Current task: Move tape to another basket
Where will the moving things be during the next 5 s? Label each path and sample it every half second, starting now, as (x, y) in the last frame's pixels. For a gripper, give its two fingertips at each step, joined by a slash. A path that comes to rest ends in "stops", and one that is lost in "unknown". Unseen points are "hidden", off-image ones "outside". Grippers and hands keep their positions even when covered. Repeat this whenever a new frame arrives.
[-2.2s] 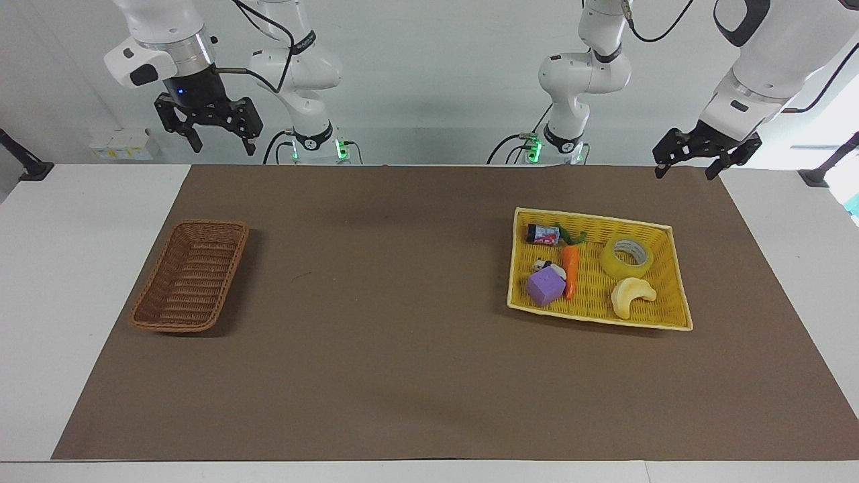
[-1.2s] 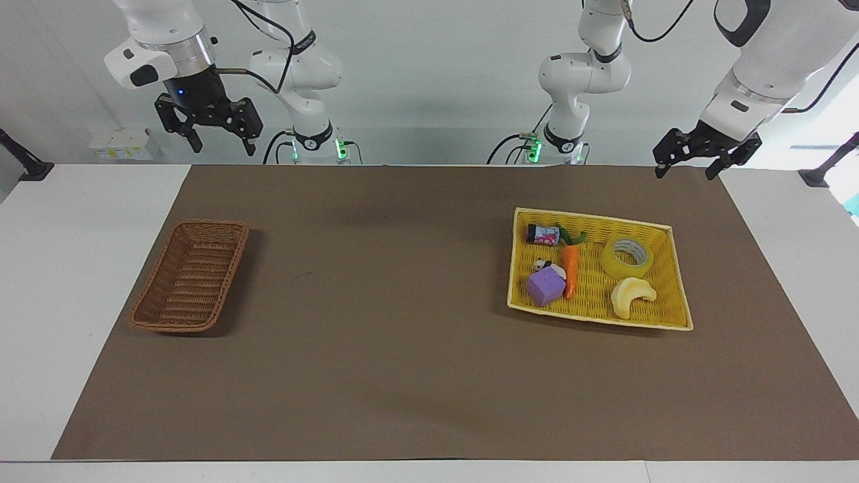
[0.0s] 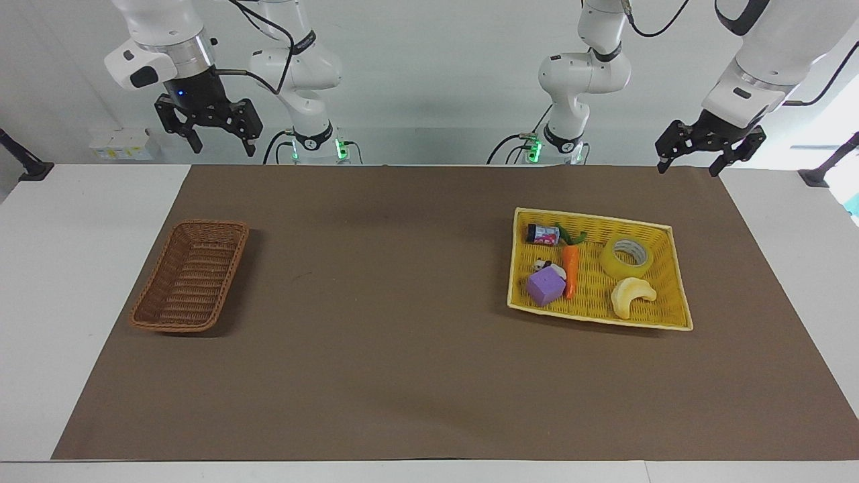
robot's left gripper: (663, 169)/(711, 172) (659, 173)/(707, 176) (659, 172)/(707, 175) (659, 172)/(707, 176) (663, 192)/(708, 197) (652, 214)/(693, 219) (636, 230)/(675, 234) (619, 246)/(654, 250) (626, 248)/(655, 251) (630, 251)/(646, 252) (634, 245)/(643, 246)

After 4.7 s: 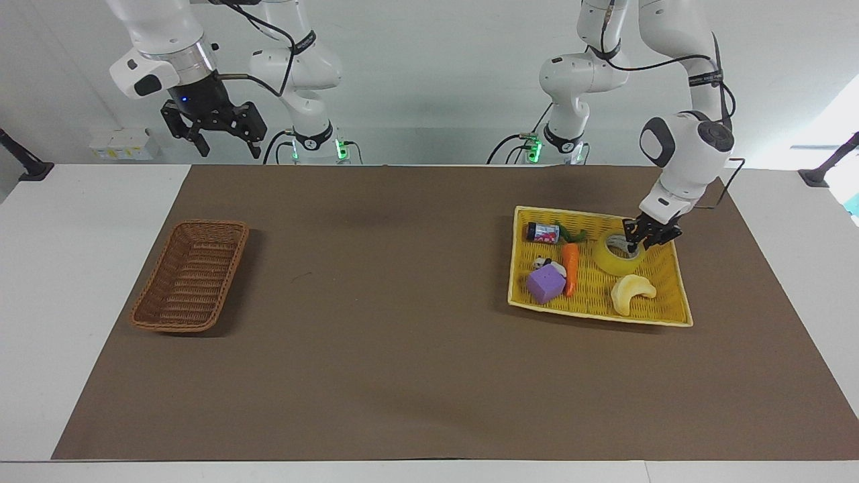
yellow tape roll: (619, 252) (628, 244) (618, 234) (559, 220) (481, 198) (428, 175) (404, 167) (392, 166) (375, 166) (327, 171) (257, 194)
robot's left gripper: (632, 252)/(642, 253) (646, 238)/(655, 239) (639, 235)/(648, 234) (580, 223)/(589, 221) (496, 199)/(505, 200) (438, 175)/(447, 178) (420, 170)/(428, 174) (410, 166)/(422, 172) (436, 167)/(469, 183) (518, 204)/(547, 211) (556, 208)/(595, 213)
robot's right gripper: (208, 153)/(256, 155) (208, 153)/(256, 155) (234, 154)/(281, 151) (314, 154)/(358, 143) (356, 165)/(394, 149) (380, 174)/(415, 157) (374, 172)/(408, 154) (388, 169)/(395, 165) (375, 172)/(375, 172) (320, 176)/(320, 176) (242, 188)/(242, 188)

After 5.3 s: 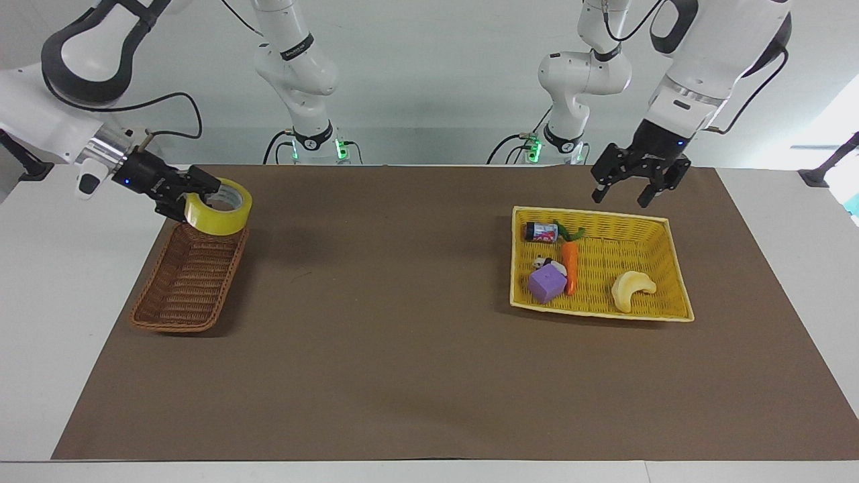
yellow tape roll: (217, 207) (197, 242) (194, 255) (196, 260) (191, 266) stops
robot's left gripper: (596, 200)/(638, 204) (651, 179)/(697, 180) (650, 163)/(697, 165) (654, 174)/(703, 178) stops
robot's right gripper: (220, 213)/(220, 213) (194, 249)/(194, 249) (194, 262)/(194, 262) (193, 266)/(200, 261) (171, 271)/(196, 254) (131, 269)/(168, 252) (121, 256)/(170, 245) (173, 223)/(224, 222) (239, 190)/(287, 195) (225, 152)/(273, 158) (212, 150)/(259, 154)

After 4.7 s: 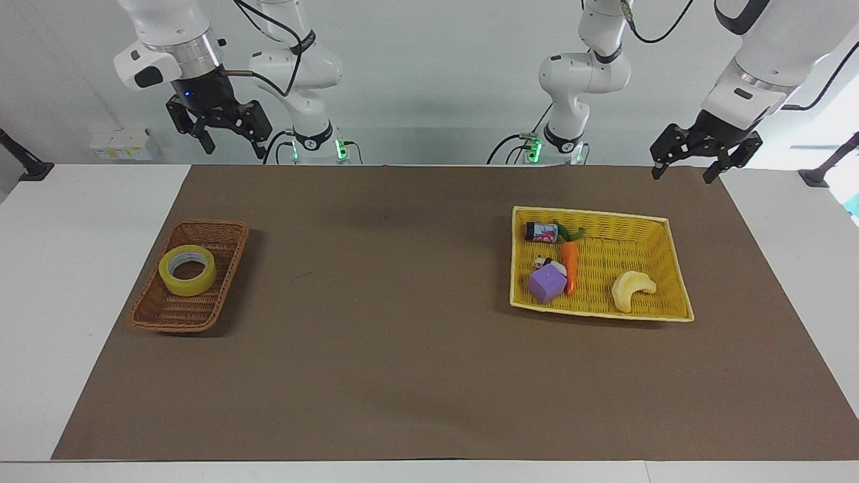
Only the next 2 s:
robot's right gripper: (214, 151)/(261, 155) (205, 150)/(253, 154) (196, 152)/(244, 155) (197, 156)/(245, 159) (189, 155)/(237, 159)

